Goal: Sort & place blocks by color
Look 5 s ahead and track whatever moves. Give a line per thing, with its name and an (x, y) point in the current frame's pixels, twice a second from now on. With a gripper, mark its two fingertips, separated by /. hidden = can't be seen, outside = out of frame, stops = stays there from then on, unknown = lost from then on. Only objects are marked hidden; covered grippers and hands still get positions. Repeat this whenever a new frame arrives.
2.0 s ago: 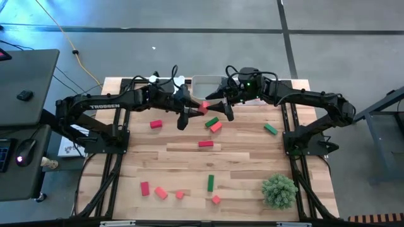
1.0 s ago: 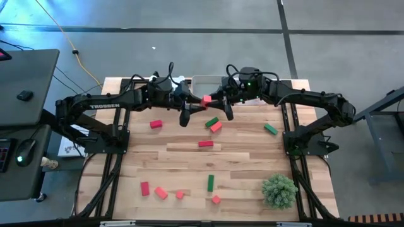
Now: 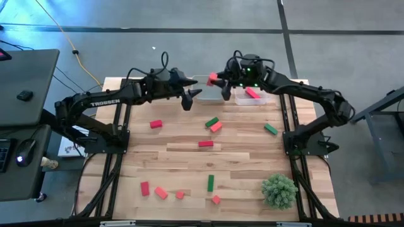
short coral block: (212, 79) (212, 83) (211, 86) (211, 89) (212, 91) hidden hidden (213, 93) stops
robot's left gripper: (198, 82)/(202, 90) (193, 88)/(197, 95) (185, 89)/(190, 96) (185, 89)/(189, 96) (185, 89)/(189, 96) (185, 89)/(189, 96) (179, 95)/(184, 102) (176, 109)/(180, 116) (177, 117)/(180, 125) (177, 120)/(180, 128) (177, 120)/(180, 128)
robot's right gripper: (211, 81)/(212, 77) (207, 84)/(208, 81) (207, 90)/(209, 88) (209, 91)/(212, 89) (211, 92)/(215, 89) (211, 90)/(215, 86) (209, 101)/(212, 97) (205, 126)/(205, 121) (205, 140)/(205, 133) (206, 146)/(206, 139) (207, 146)/(208, 140)

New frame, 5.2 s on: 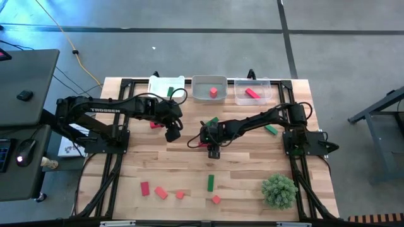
long red block: (206, 144) (206, 144) (208, 131) (215, 110) (228, 90) (245, 79) (248, 84) (250, 90) (251, 93) stops
robot's left gripper: (177, 120)/(180, 128) (177, 120)/(180, 128) (177, 120)/(180, 128) (177, 120)/(180, 128) (176, 117)/(180, 124) (176, 111)/(181, 118) (175, 106)/(180, 113) (175, 105)/(180, 112) (175, 105)/(180, 112) (175, 106)/(180, 112) (175, 111)/(180, 117)
robot's right gripper: (208, 147)/(208, 141) (208, 146)/(208, 143) (209, 134)/(210, 131) (217, 114)/(218, 111) (231, 94)/(232, 91) (245, 83)/(247, 81) (250, 86)/(252, 84) (251, 93)/(253, 91) (254, 94)/(256, 93) stops

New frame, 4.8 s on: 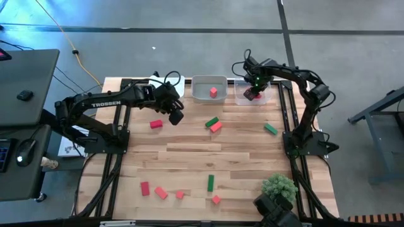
long coral block: (161, 193) (161, 193) (161, 193) (161, 193) (161, 193) hidden hidden hidden hidden hidden (188, 132)
robot's left gripper: (175, 108)/(180, 114) (172, 120)/(177, 126) (170, 138)/(173, 146) (167, 160)/(165, 170) (163, 177)/(160, 186) (162, 185)/(158, 194) (160, 185)/(156, 194) (161, 188)/(159, 192) (166, 177)/(164, 180) (178, 152)/(177, 156) (183, 129)/(183, 133)
robot's right gripper: (255, 95)/(258, 92) (253, 93)/(256, 90) (249, 91)/(253, 88) (241, 100)/(245, 97) (236, 108)/(240, 105) (236, 109)/(239, 106) (235, 111)/(239, 107) (235, 110)/(239, 107) (235, 110)/(239, 106) (232, 109)/(235, 105) (220, 105)/(224, 100)

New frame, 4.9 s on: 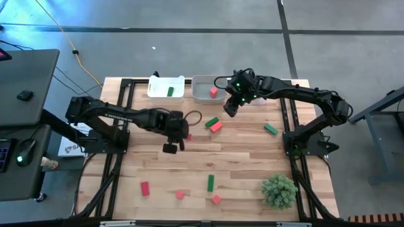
long coral block: (186, 136) (194, 120) (200, 112) (203, 109) (205, 107) (206, 105) (213, 94) (223, 74) (213, 65) (208, 78) (212, 84)
robot's left gripper: (182, 132)/(181, 136) (190, 117)/(190, 121) (199, 107)/(200, 111) (202, 106)/(202, 111) (206, 104)/(206, 109) (205, 103)/(206, 109) (202, 96)/(205, 105) (198, 90)/(202, 97) (191, 98)/(195, 104) (180, 101)/(185, 107) (178, 97)/(182, 103)
robot's right gripper: (223, 107)/(227, 102) (213, 102)/(218, 98) (211, 103)/(216, 100) (208, 105)/(213, 102) (208, 107)/(212, 106) (209, 106)/(210, 105) (213, 98)/(214, 97) (222, 76)/(223, 75) (212, 67)/(213, 66) (208, 79)/(209, 79) (213, 86)/(214, 85)

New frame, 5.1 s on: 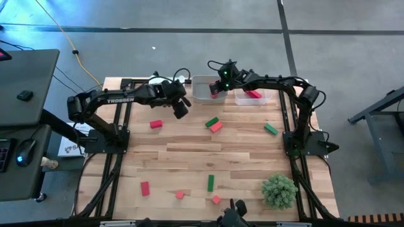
robot's right gripper: (214, 86)/(215, 86) (214, 86)/(216, 85) (214, 86)/(216, 85) (214, 87)/(217, 86) (223, 102)/(225, 101) (241, 118)/(243, 116) (254, 122)/(256, 119) (259, 119)/(262, 115) (267, 123)/(270, 121) (269, 125)/(273, 122) (268, 128)/(273, 123)

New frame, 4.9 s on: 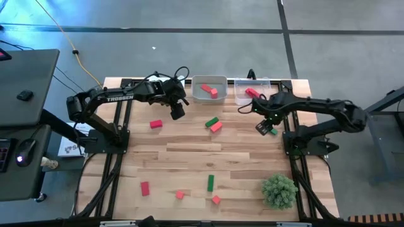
green block: (271, 129) (271, 129) (271, 129) (271, 129) (271, 129) hidden (255, 118) (244, 109) (228, 100) (222, 108) (220, 118)
robot's left gripper: (178, 99)/(181, 105) (178, 99)/(181, 105) (178, 99)/(181, 105) (178, 99)/(181, 106) (178, 99)/(180, 106) (178, 99)/(180, 106) (179, 102)/(182, 108) (181, 107)/(185, 113) (195, 110)/(196, 116) (205, 108)/(203, 117) (209, 115)/(207, 123)
robot's right gripper: (268, 127)/(273, 123) (269, 132)/(274, 127) (271, 133)/(276, 128) (272, 134)/(276, 129) (273, 136)/(276, 133) (272, 135)/(274, 133) (268, 133)/(270, 131) (245, 119)/(247, 117) (228, 107)/(230, 105) (225, 116)/(225, 114) (225, 129)/(224, 127)

